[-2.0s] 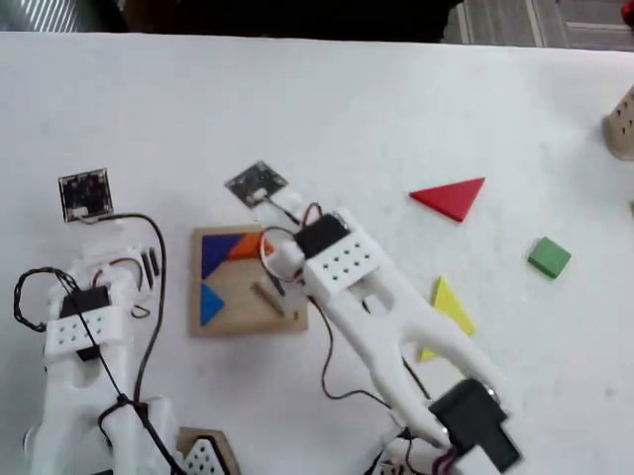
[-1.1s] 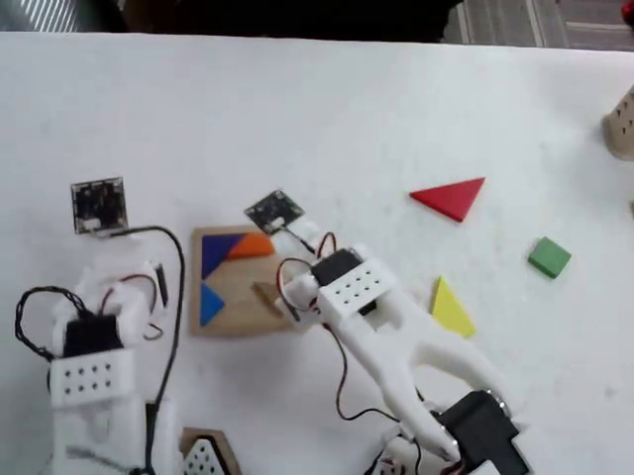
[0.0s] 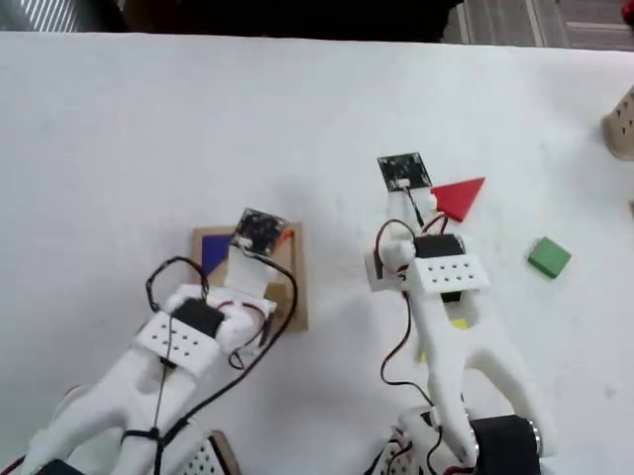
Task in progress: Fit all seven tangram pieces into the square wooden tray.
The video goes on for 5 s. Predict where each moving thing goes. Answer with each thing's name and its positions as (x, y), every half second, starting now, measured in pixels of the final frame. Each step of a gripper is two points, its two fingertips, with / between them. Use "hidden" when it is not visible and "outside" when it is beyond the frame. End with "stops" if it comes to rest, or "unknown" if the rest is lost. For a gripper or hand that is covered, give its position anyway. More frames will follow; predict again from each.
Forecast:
brown small triangle: (271, 294) hidden hidden hidden hidden hidden hidden (257, 265) hidden hidden hidden
left gripper: (261, 307)/(244, 301) (262, 294)/(246, 288) (271, 288)/(256, 281) (278, 288)/(264, 279) (276, 309)/(261, 299) (263, 296)/(248, 288) (257, 284)/(242, 277) (281, 297)/(265, 289) (263, 290)/(247, 283) (263, 281)/(247, 275) (265, 272)/(249, 266)

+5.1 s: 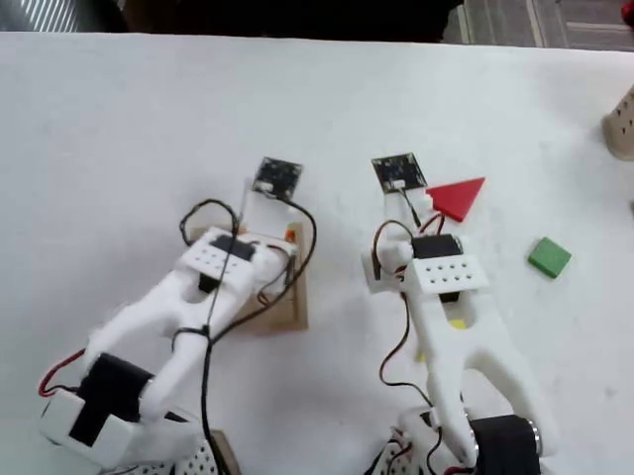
orange parallelogram: (259, 244) (252, 239) stops
left gripper: (266, 270)/(250, 264) (246, 265)/(230, 261) (234, 269)/(217, 265) (224, 275)/(208, 271) (228, 267)/(212, 263) (202, 252)/(174, 255) (176, 237)/(136, 246) (118, 229)/(82, 253) (144, 208)/(96, 238) (150, 214)/(104, 242) (160, 215)/(112, 243)
right gripper: (387, 277)/(413, 271) (387, 277)/(413, 271) (387, 277)/(413, 271) (387, 277)/(413, 271) (387, 277)/(413, 271) (387, 277)/(413, 271) (387, 277)/(413, 271) (398, 281)/(428, 271) (481, 276)/(520, 253) (522, 272)/(556, 245) (534, 272)/(565, 243)

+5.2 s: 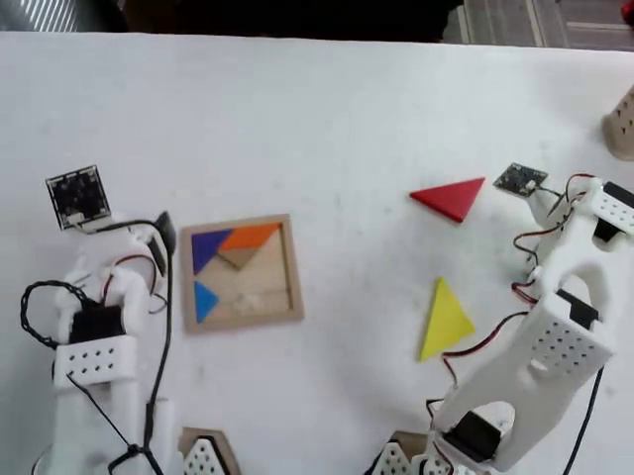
green square: (549, 257) (549, 257) (549, 253) hidden hidden hidden hidden (237, 284) hidden hidden (237, 284)
left gripper: (164, 215)/(115, 243) (164, 215)/(115, 243) (164, 215)/(115, 243) (164, 215)/(115, 243) (164, 215)/(115, 243) (164, 215)/(115, 244) (164, 217)/(116, 245) (158, 215)/(112, 243) (206, 232)/(161, 249) (263, 259)/(219, 262) (274, 288)/(238, 282)
right gripper: (536, 273)/(567, 242) (537, 264)/(569, 247) (535, 244)/(566, 261) (424, 266)/(451, 267) (314, 287)/(336, 273) (243, 300)/(263, 275) (232, 299)/(251, 272) (269, 278)/(293, 255) (336, 278)/(364, 263) (394, 283)/(423, 274) (394, 283)/(424, 274)

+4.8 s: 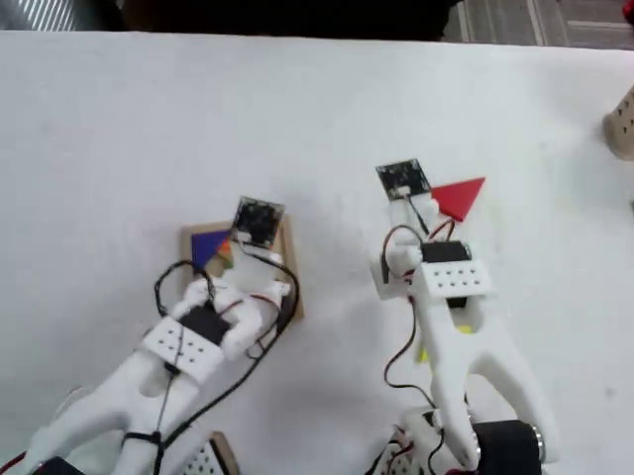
green square: (237, 284) hidden (234, 282) hidden hidden hidden hidden hidden (210, 269) stops
left gripper: (284, 286)/(244, 282) (258, 290)/(229, 283) (253, 300)/(233, 292) (242, 296)/(225, 288) (244, 283)/(221, 277) (244, 281)/(221, 275) (236, 287)/(219, 282) (227, 284)/(212, 279) (191, 265)/(161, 264) (157, 247)/(121, 256) (152, 238)/(115, 250)
right gripper: (394, 283)/(424, 274) (394, 283)/(424, 274) (394, 283)/(424, 274) (394, 283)/(424, 274) (394, 283)/(424, 274) (394, 283)/(424, 274) (394, 283)/(424, 274) (394, 283)/(424, 274) (394, 283)/(424, 274) (401, 283)/(432, 274) (413, 263)/(444, 252)

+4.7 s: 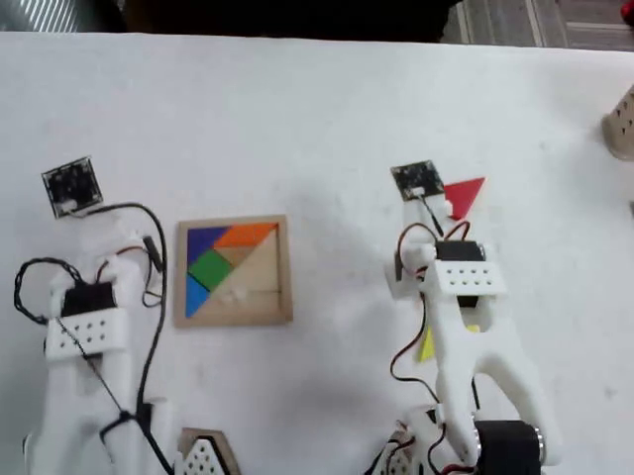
red large triangle: (453, 197) (453, 197) (453, 197) (461, 213) (476, 239) (490, 266) (496, 276) (496, 276) (496, 276) (497, 273) (498, 270)
left gripper: (147, 241)/(111, 254) (155, 236)/(118, 248) (163, 230)/(124, 241) (166, 227)/(127, 238) (166, 227)/(127, 238) (166, 226)/(127, 238) (166, 226)/(127, 237) (166, 226)/(127, 237) (167, 226)/(128, 237) stops
right gripper: (405, 283)/(437, 274) (418, 250)/(448, 238) (431, 218)/(460, 202) (446, 219)/(473, 202) (463, 243)/(488, 227) (481, 267)/(502, 251) (499, 286)/(522, 276) (494, 285)/(529, 285) (482, 272)/(527, 284) (488, 262)/(529, 283) (489, 259)/(528, 279)

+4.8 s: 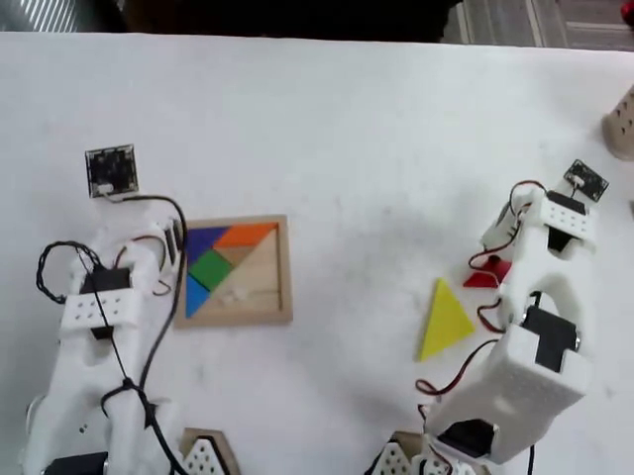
red large triangle: (499, 269) (495, 270) (491, 271) (490, 275) (490, 277) (489, 275) (490, 274) (492, 274) (492, 275) (482, 276) (449, 272)
right gripper: (492, 259)/(531, 279) (485, 258)/(524, 278) (478, 257)/(517, 276) (484, 273)/(520, 285) (485, 277)/(523, 289) (478, 267)/(517, 283) (477, 263)/(510, 279) (480, 263)/(505, 278) (480, 264)/(501, 276) (470, 265)/(492, 275) (436, 262)/(459, 268)

